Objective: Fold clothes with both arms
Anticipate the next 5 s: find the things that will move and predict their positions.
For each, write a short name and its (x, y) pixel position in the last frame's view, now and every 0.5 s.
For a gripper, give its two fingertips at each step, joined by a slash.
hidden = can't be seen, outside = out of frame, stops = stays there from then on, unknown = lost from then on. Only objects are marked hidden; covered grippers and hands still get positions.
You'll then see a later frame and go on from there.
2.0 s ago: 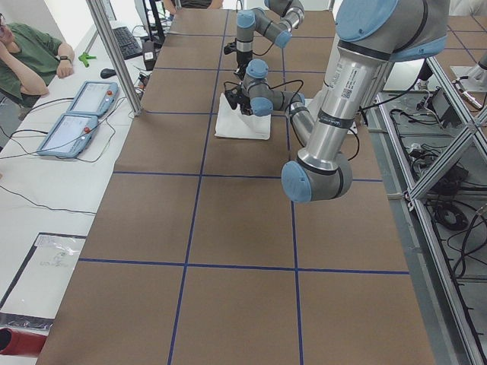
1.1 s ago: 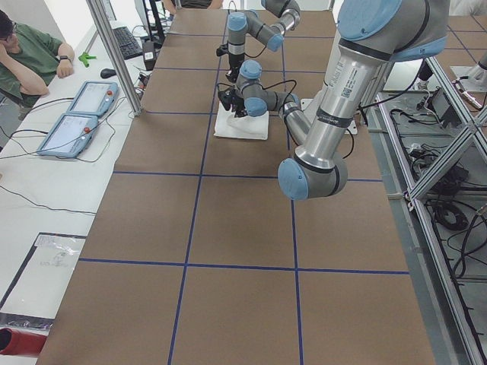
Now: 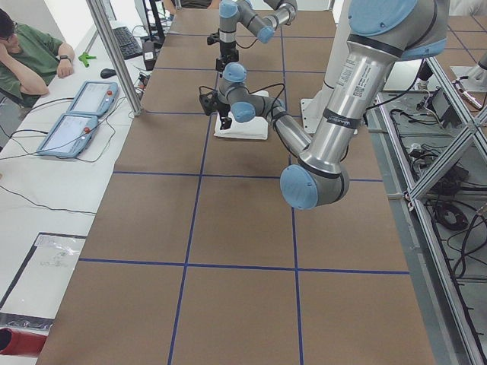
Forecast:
robot's left gripper: (219, 132)/(212, 116) (196, 160)/(196, 141) (182, 202)/(190, 182) (186, 238)/(202, 218) (197, 265)/(211, 242) (203, 274)/(216, 249) (209, 265)/(218, 239) (212, 264)/(220, 238) stops
robot's right gripper: (220, 72)/(230, 66) (211, 41)/(215, 33) (220, 15)/(220, 8) (234, 4)/outside (238, 3)/outside (242, 5)/outside (242, 5)/outside (245, 6)/(245, 0) stops

